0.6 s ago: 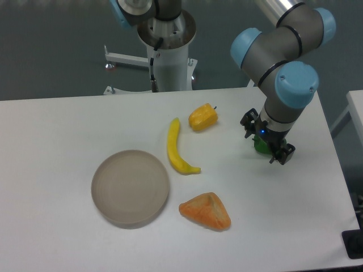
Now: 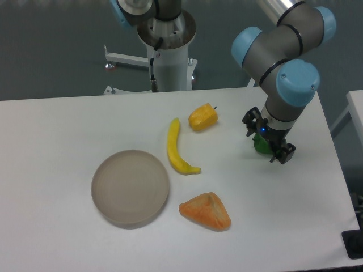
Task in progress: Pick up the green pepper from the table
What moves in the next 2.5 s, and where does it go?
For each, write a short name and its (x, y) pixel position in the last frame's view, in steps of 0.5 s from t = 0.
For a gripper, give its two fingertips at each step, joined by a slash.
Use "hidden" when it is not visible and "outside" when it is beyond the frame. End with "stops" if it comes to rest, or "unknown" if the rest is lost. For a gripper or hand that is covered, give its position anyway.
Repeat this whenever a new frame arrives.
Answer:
green pepper: (265, 142) (265, 142) (265, 142) (265, 143) (260, 151) (255, 160)
gripper: (274, 160)/(251, 136) (275, 152)/(266, 124) (276, 148)/(269, 122) (265, 151)/(261, 135) (256, 161)/(251, 155) (260, 165)/(254, 161)

